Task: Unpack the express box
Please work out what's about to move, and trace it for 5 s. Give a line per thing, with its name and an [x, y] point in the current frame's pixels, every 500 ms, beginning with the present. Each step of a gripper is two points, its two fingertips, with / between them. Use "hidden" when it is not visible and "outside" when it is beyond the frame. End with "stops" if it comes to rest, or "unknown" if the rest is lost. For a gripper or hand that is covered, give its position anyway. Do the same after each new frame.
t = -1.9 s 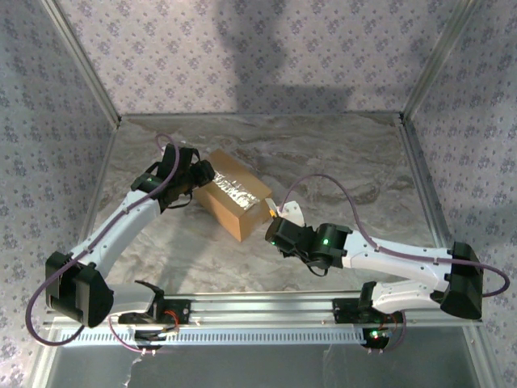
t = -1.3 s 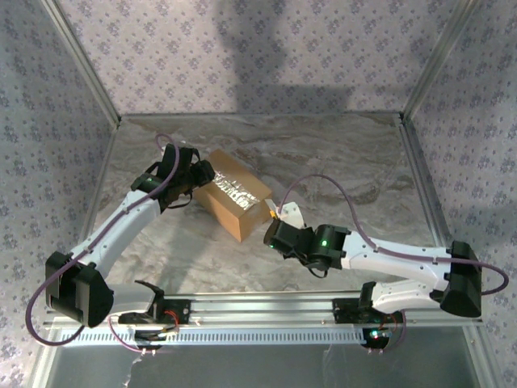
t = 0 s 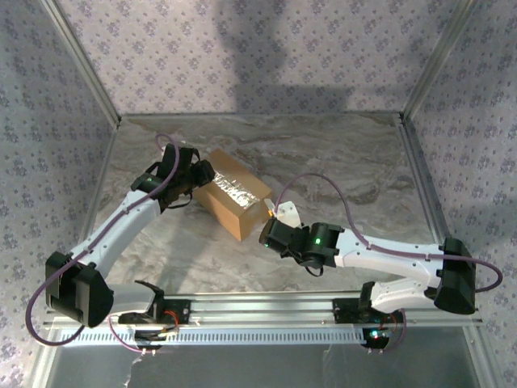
yellow and black utility knife: [273, 219] [273, 219] [273, 219] [273, 219] [273, 219] [273, 217] [273, 216] [273, 216] [274, 214] [277, 212] [279, 209]
robot's left gripper: [195, 178]/[209, 171] [195, 177]/[209, 171] [196, 178]/[209, 171] [197, 168]/[211, 162] [196, 156]/[210, 150] [197, 157]/[210, 152] [199, 158]/[212, 153] [200, 157]/[213, 153] [202, 156]/[215, 152] stops
robot's right gripper: [281, 236]/[292, 232] [281, 236]/[292, 232] [281, 236]/[292, 231] [281, 236]/[292, 231] [281, 235]/[292, 231] [280, 234]/[292, 230] [277, 234]/[289, 230] [277, 234]/[289, 230] [278, 231]/[290, 228] [280, 230]/[291, 226] [283, 226]/[294, 222]

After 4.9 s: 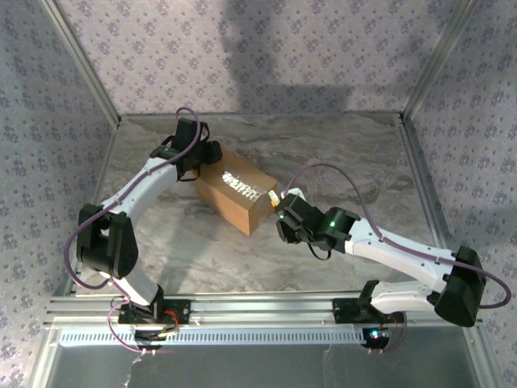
robot's left gripper: [204, 155]/[217, 152] [204, 155]/[217, 152] [208, 152]/[221, 151] [211, 151]/[225, 150] [213, 150]/[226, 150] [214, 150]/[227, 150] [213, 150]/[226, 150] [198, 151]/[212, 148] [179, 152]/[194, 147] [193, 196]/[207, 192] [221, 215]/[234, 212]

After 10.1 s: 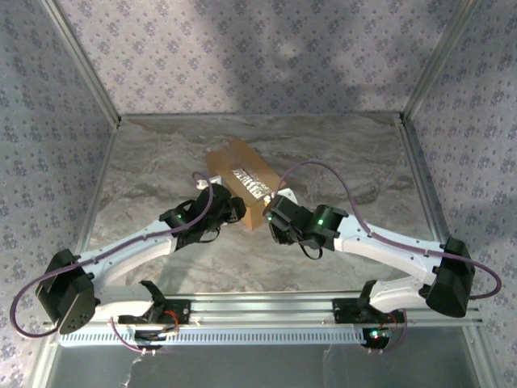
yellow and black utility knife: [273, 215] [269, 217] [267, 220] [264, 221] [262, 223] [259, 224] [261, 226] [277, 227] [314, 204] [338, 181] [343, 174]
robot's left gripper: [228, 209]/[241, 205] [230, 209]/[243, 205] [230, 209]/[243, 206] [226, 208]/[239, 204] [216, 207]/[230, 203] [219, 177]/[234, 172] [226, 175]/[240, 171] [224, 176]/[238, 172] [222, 176]/[236, 172] [211, 181]/[226, 177] [205, 188]/[219, 183]
robot's right gripper: [276, 228]/[287, 224] [273, 230]/[284, 226] [270, 233]/[281, 228] [264, 235]/[275, 230] [264, 236]/[275, 231] [264, 237]/[275, 232] [265, 241]/[276, 236] [276, 246]/[287, 242] [315, 223]/[327, 224] [337, 196]/[348, 199] [336, 176]/[346, 179]

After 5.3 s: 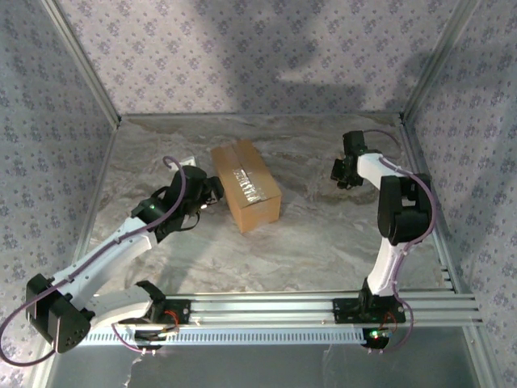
robot's left gripper: [202, 189]/[217, 184] [201, 190]/[215, 185] [199, 192]/[214, 186] [203, 195]/[218, 189] [204, 184]/[218, 178] [207, 181]/[223, 172] [214, 178]/[230, 171] stops
robot's right gripper: [337, 177]/[346, 179] [336, 177]/[347, 181] [335, 178]/[348, 182] [334, 164]/[347, 169] [306, 164]/[323, 166] [269, 167]/[287, 165] [249, 177]/[268, 171] [247, 181]/[266, 173] [251, 180]/[269, 171] [255, 178]/[273, 169] [256, 176]/[275, 166]

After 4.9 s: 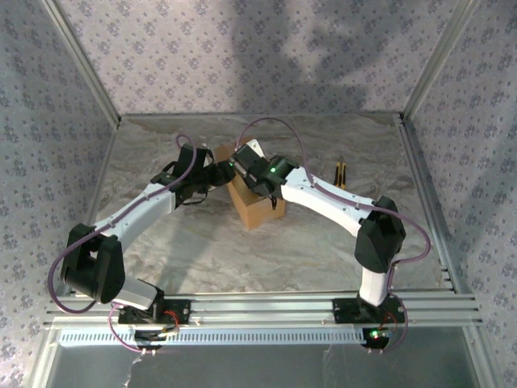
robot's left gripper: [216, 181]/[230, 174] [217, 181]/[231, 174] [218, 181]/[232, 174] [217, 182]/[231, 175] [216, 183]/[230, 176] [216, 183]/[230, 176] [217, 183]/[231, 176] [217, 183]/[231, 176] [218, 182]/[233, 176] [215, 182]/[232, 178] [218, 182]/[241, 181]
robot's right gripper: [256, 177]/[274, 167] [259, 173]/[278, 163] [264, 169]/[284, 159] [278, 159]/[299, 151] [287, 157]/[308, 149] [262, 169]/[283, 158] [271, 166]/[291, 156] [289, 160]/[310, 156] [290, 169]/[309, 167] [286, 183]/[305, 182] [277, 197]/[296, 196]

